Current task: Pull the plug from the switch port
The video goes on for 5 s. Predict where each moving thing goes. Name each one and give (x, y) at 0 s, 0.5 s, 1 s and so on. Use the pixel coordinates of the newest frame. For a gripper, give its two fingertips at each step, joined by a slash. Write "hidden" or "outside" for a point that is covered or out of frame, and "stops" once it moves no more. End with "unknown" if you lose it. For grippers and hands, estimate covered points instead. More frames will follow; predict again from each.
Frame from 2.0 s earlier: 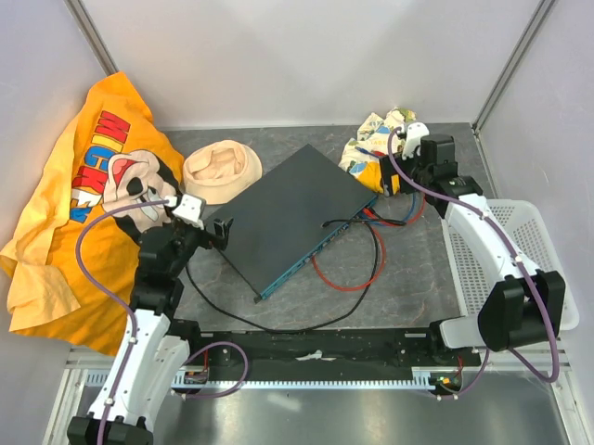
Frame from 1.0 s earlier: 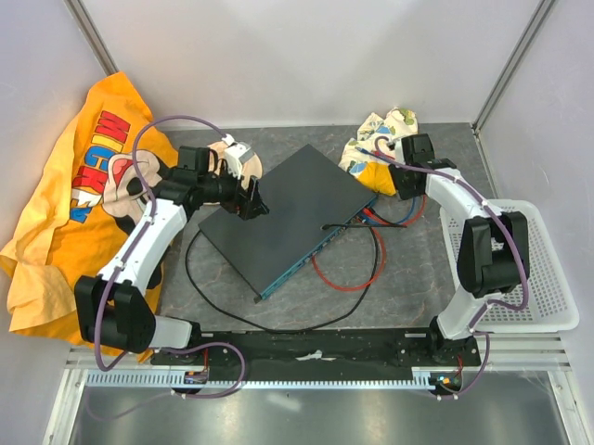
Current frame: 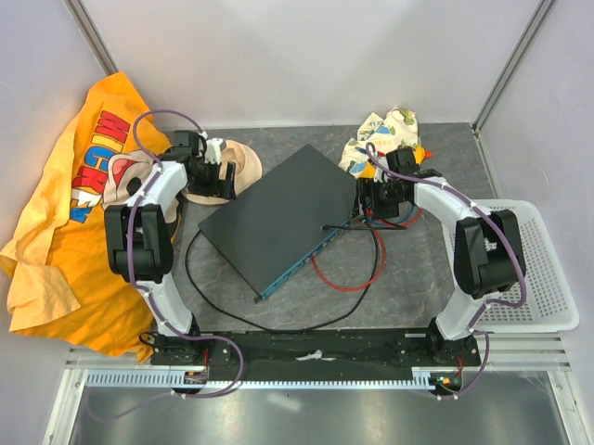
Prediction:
dark network switch: (286, 219) (284, 220) (281, 222) (272, 233) (269, 237) stops
short black cable: (375, 224) (374, 224) (373, 223) (363, 206) (360, 201) (365, 207) (373, 215) stops
short red cable: (404, 193) (402, 192) (401, 191) (382, 176) (373, 168) stops
blue cable: (396, 190) (395, 190) (394, 189) (377, 176) (368, 166) stops
looped red cable: (358, 260) (358, 259) (358, 258) (358, 246) stops
robot's left gripper: (211, 194)/(235, 197) (217, 210)/(239, 212) (215, 219)/(237, 220) (216, 235)/(237, 236) (227, 175)/(246, 182) (263, 189)/(279, 198) (268, 184)/(283, 192) (270, 171)/(285, 178) (266, 194)/(282, 195) stops
robot's right gripper: (352, 218)/(372, 218) (357, 204)/(380, 205) (348, 198)/(369, 198) (319, 186)/(338, 182) (337, 154)/(358, 148) (337, 191)/(347, 183) (415, 180)/(426, 167) (350, 173)/(360, 163) (340, 182)/(349, 179) (345, 184)/(351, 184) (340, 186)/(346, 187)

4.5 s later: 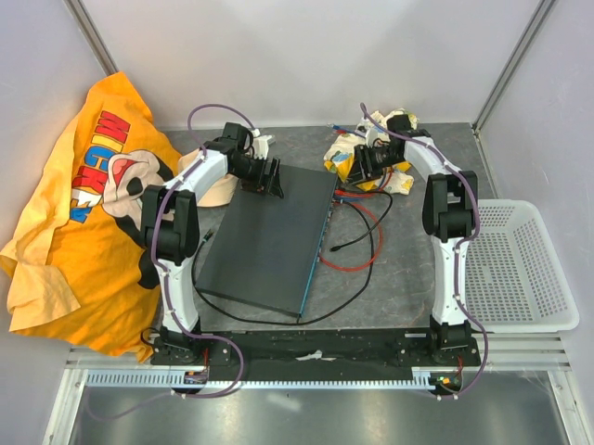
robot's right gripper: (345, 184)/(351, 184) (340, 186)/(346, 187) (339, 185)/(344, 187) (338, 185)/(342, 187) (337, 186)/(340, 187) stops

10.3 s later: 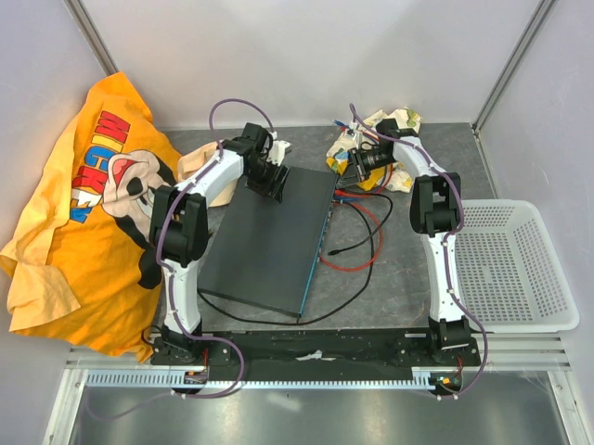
short black cable: (368, 216) (368, 216) (368, 216) (369, 216) (376, 218) (377, 219) (374, 220) (376, 216) (395, 189) (419, 179) (421, 196)
robot's right gripper: (337, 188)/(337, 188) (337, 188)/(337, 188) (337, 188)/(337, 188) (340, 186)/(340, 186) (355, 191)/(355, 191) (352, 194)/(355, 190) (351, 193)/(351, 193) (368, 185)/(368, 185) (392, 139)/(392, 139) (443, 106)/(443, 106) (429, 154)/(429, 154)

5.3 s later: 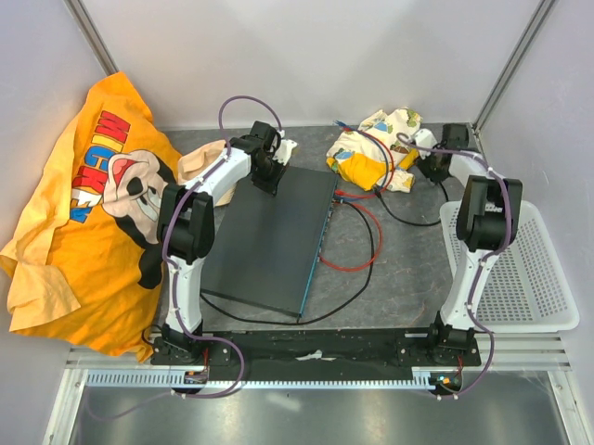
robot's left gripper: (277, 196)/(277, 196) (283, 197)/(283, 197) (288, 215)/(288, 215) stops
robot's right gripper: (429, 181)/(438, 173) (356, 141)/(368, 130) (340, 185)/(346, 185) (341, 189)/(344, 190) (338, 188)/(340, 190) (333, 189)/(334, 191) (334, 190)/(335, 192) (336, 191)/(336, 193) stops

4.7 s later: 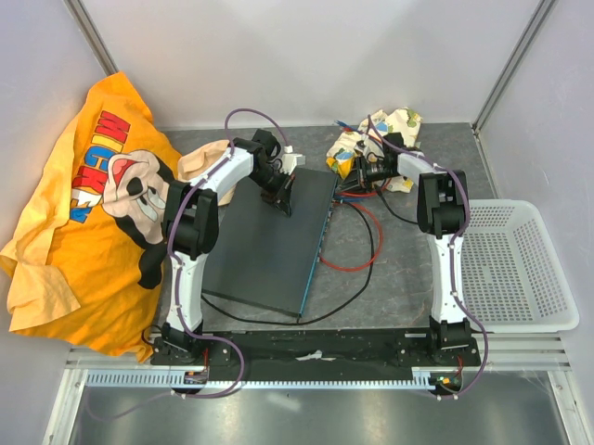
short red cable: (373, 168) (375, 167) (381, 167) (401, 155) (432, 140) (431, 101) (433, 149) (437, 189) stops
blue cable: (368, 166) (368, 166) (368, 166) (375, 165) (386, 164) (377, 166) stops
robot's left gripper: (291, 215)/(291, 215) (291, 215)/(291, 215) (298, 215)/(298, 215) (304, 214)/(304, 214) (306, 214)/(306, 214) (306, 214)/(306, 214) (306, 215)/(306, 215) (305, 215)/(305, 215) (305, 215)/(305, 215) (302, 218)/(302, 218) (300, 220)/(300, 220)
robot's right gripper: (338, 193)/(338, 193) (339, 193)/(339, 193) (354, 196)/(354, 196) (362, 170)/(363, 170) (403, 173)/(403, 173) (393, 124)/(393, 124) (407, 166)/(407, 166) (394, 186)/(410, 190) (374, 143)/(388, 143) (350, 182)/(356, 183) (354, 209)/(358, 210)

